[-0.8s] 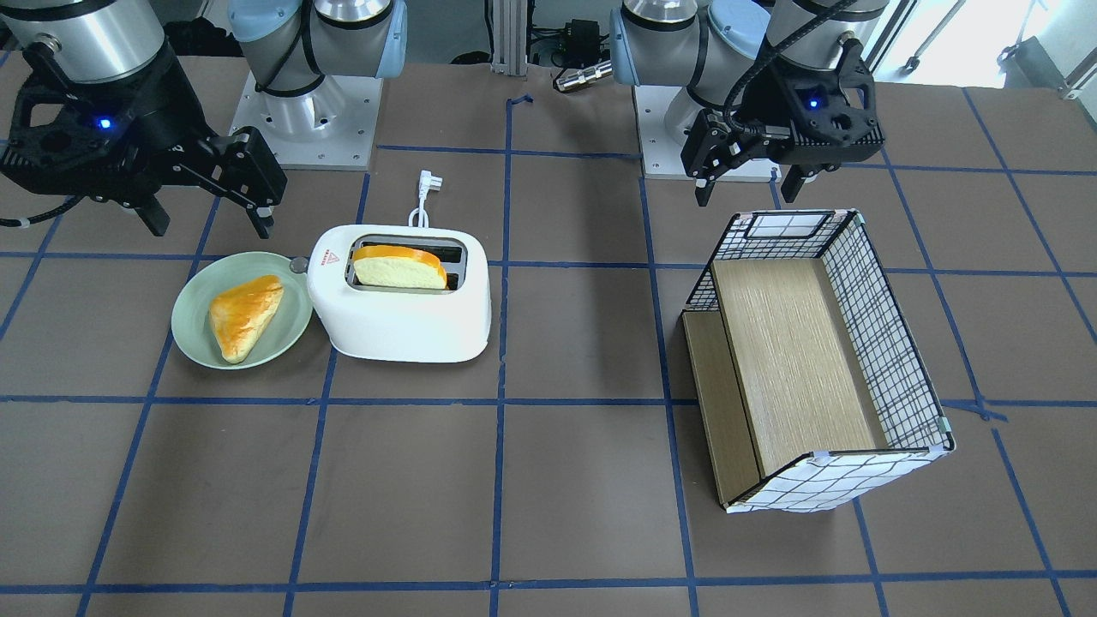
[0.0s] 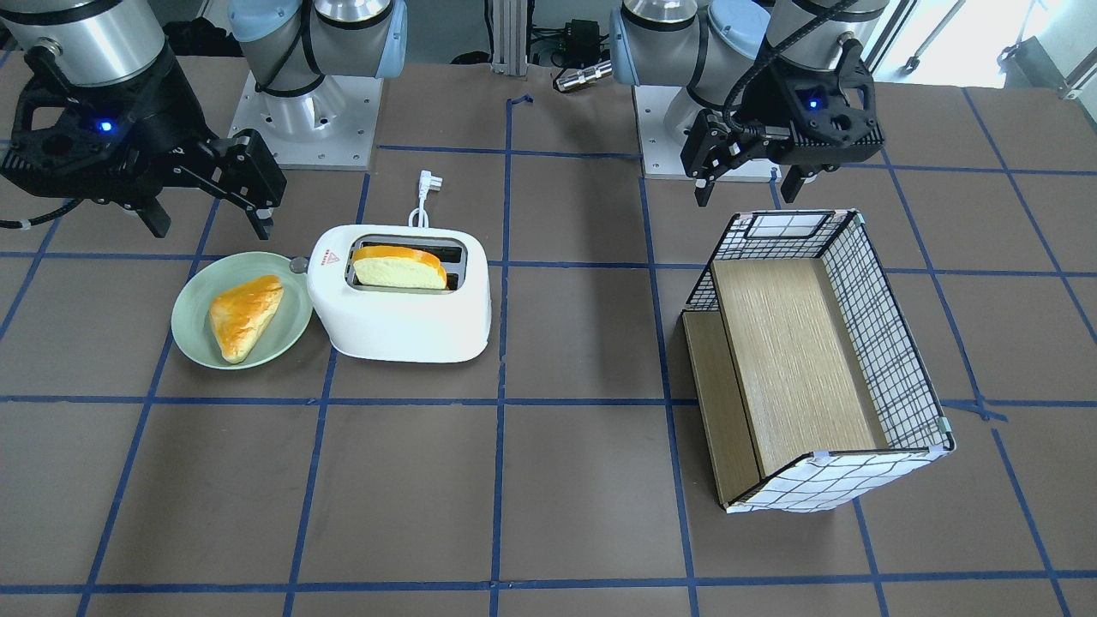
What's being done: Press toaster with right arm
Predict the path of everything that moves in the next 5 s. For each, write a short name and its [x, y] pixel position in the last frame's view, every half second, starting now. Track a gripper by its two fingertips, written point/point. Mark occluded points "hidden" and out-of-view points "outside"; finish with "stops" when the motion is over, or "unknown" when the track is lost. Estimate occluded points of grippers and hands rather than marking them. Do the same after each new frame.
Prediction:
grey toaster lever: [298, 264] [298, 264] [298, 264] [298, 264] [298, 264] [298, 265] [298, 271] [298, 276] [298, 281] stops
robot's right gripper: [263, 233]/[166, 230] [235, 235]/[170, 232] [206, 197]/[199, 198] [251, 215]/[251, 215] [283, 236]/[283, 236] [294, 255]/[294, 255] [303, 262]/[303, 262] [304, 269]/[304, 269] [304, 273]/[304, 274] stops

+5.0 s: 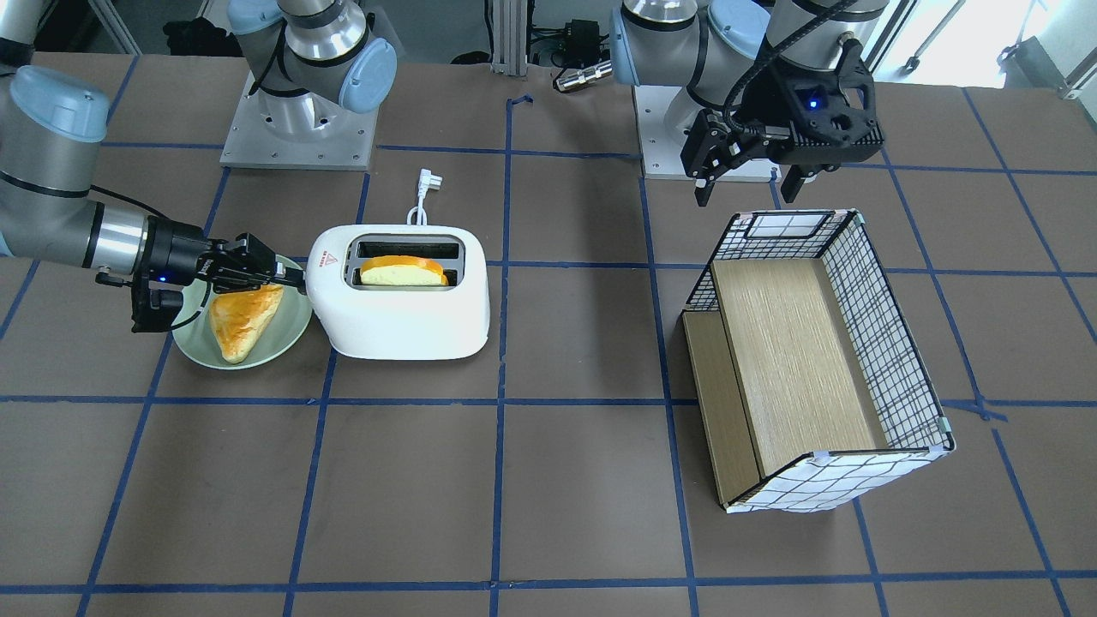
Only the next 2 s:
robot's right gripper: [299, 280]/[299, 280] [250, 259]/[250, 259] [180, 202]/[180, 202] [206, 196]/[203, 196] [224, 255]/[185, 247]

